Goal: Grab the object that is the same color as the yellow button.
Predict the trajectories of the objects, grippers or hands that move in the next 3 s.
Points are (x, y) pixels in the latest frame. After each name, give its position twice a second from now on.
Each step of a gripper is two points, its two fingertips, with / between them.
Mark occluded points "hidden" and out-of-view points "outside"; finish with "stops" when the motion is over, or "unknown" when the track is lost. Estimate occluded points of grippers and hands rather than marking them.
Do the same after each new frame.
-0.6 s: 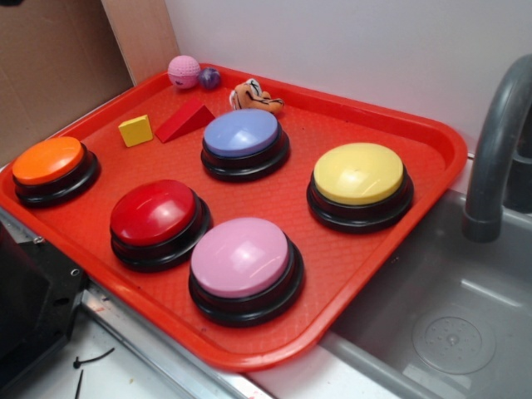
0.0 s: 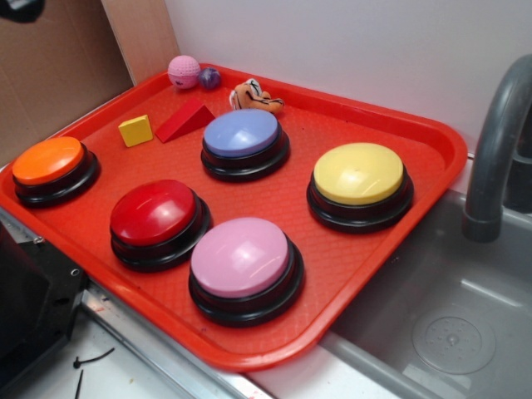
red triangular block: (185, 121) (185, 121) (185, 121) (185, 121) (185, 121) (199, 112) (207, 101)
robot's right gripper: outside/(37, 16) (28, 53)/(82, 47) (68, 96)/(126, 87) (94, 113)/(149, 102) (104, 126)/(157, 117) (112, 130)/(163, 122) (121, 136)/(160, 130)

